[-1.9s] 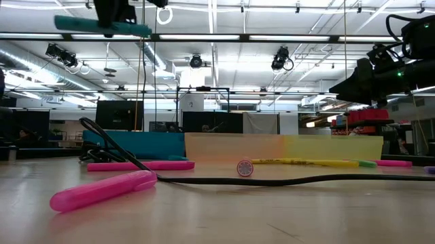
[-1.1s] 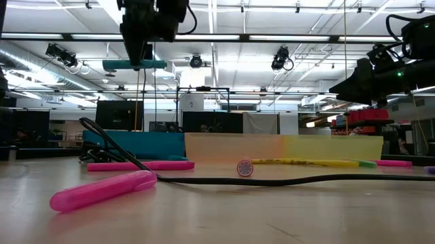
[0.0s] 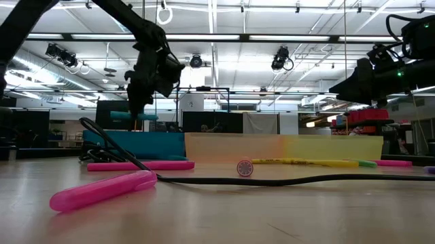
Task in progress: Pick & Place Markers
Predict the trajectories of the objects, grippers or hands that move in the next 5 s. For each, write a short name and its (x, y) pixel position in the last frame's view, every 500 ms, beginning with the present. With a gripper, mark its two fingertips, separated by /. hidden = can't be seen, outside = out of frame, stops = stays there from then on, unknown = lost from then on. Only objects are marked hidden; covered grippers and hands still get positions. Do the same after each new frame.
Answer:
robot's left gripper: (134, 119)/(134, 118) (143, 124)/(143, 123) (145, 133)/(144, 132) (142, 145)/(141, 144) (140, 153)/(139, 153) (140, 153)/(138, 152) (138, 153)/(137, 151) (138, 151)/(136, 149) (152, 132)/(151, 130) (173, 107)/(175, 105) (187, 85)/(189, 79)

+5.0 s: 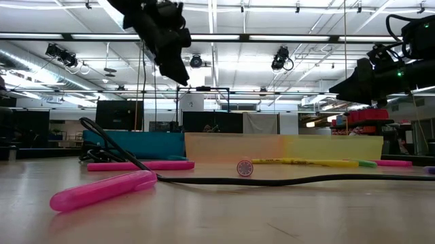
robot's left gripper: (187, 85)/(189, 79) (182, 76)/(183, 65) (181, 58)/(180, 40) (177, 48)/(177, 28) (171, 40)/(173, 21) (150, 74)/(149, 57) (148, 90)/(152, 77) (143, 99)/(148, 90) (139, 106)/(145, 96) (144, 113)/(150, 104) (147, 136)/(155, 131)

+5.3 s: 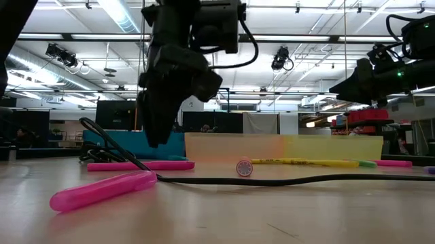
slim pink highlighter: (141, 166) (141, 166) (141, 166) (142, 166) (150, 154) (153, 115) (142, 76) (139, 65) (143, 68) (153, 73) (190, 83)
robot's left gripper: (152, 149)/(161, 145) (128, 168)/(133, 171) (130, 173)/(132, 176) (133, 177)/(134, 177) (148, 157)/(148, 157) (137, 123)/(136, 122) (134, 77)/(133, 76) (115, 63)/(113, 61) (124, 70)/(122, 69) (145, 77)/(144, 76) (183, 85)/(183, 85)

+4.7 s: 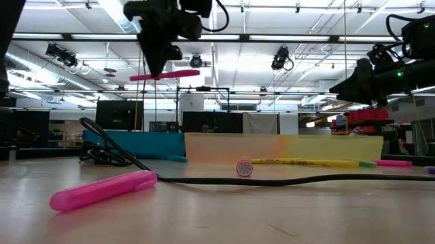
slim pink highlighter: (164, 75) (199, 87) (213, 103) (217, 119) (220, 134) (222, 146) (224, 157) stops
robot's left gripper: (156, 79)/(155, 78) (193, 90)/(193, 90) (209, 104)/(209, 104) (211, 115)/(211, 115) (213, 139)/(214, 139) (218, 150)/(218, 150) (218, 150)/(218, 150) (216, 150)/(217, 150) (216, 150)/(218, 150) (218, 131)/(222, 131) (201, 113)/(214, 110)

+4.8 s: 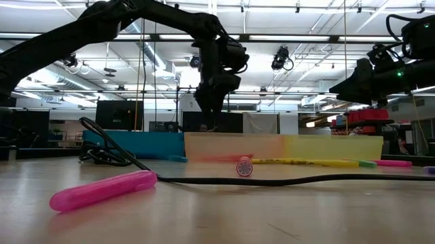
robot's left gripper: (208, 120)/(217, 118) (193, 106)/(212, 103) (186, 101)/(208, 97) (185, 77)/(210, 69) (161, 59)/(189, 49) (136, 43)/(168, 30) (111, 24)/(150, 7) (95, 40)/(143, 28) (97, 69)/(167, 56) (86, 91)/(163, 81) (111, 96)/(180, 88)

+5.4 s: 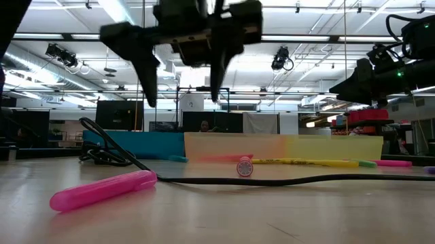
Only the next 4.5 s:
thick reddish-pink marker: (245, 167) (245, 167) (245, 167) (245, 167) (243, 163) (240, 157) (230, 146) (188, 122) (147, 97) (122, 83)
robot's left gripper: (150, 106)/(210, 101) (205, 127)/(262, 122) (210, 155)/(264, 154) (210, 171)/(263, 172) (215, 173)/(257, 174) (232, 173)/(242, 173) (225, 150)/(234, 150) (201, 118)/(208, 116) (142, 94)/(143, 91) (80, 93)/(76, 90)

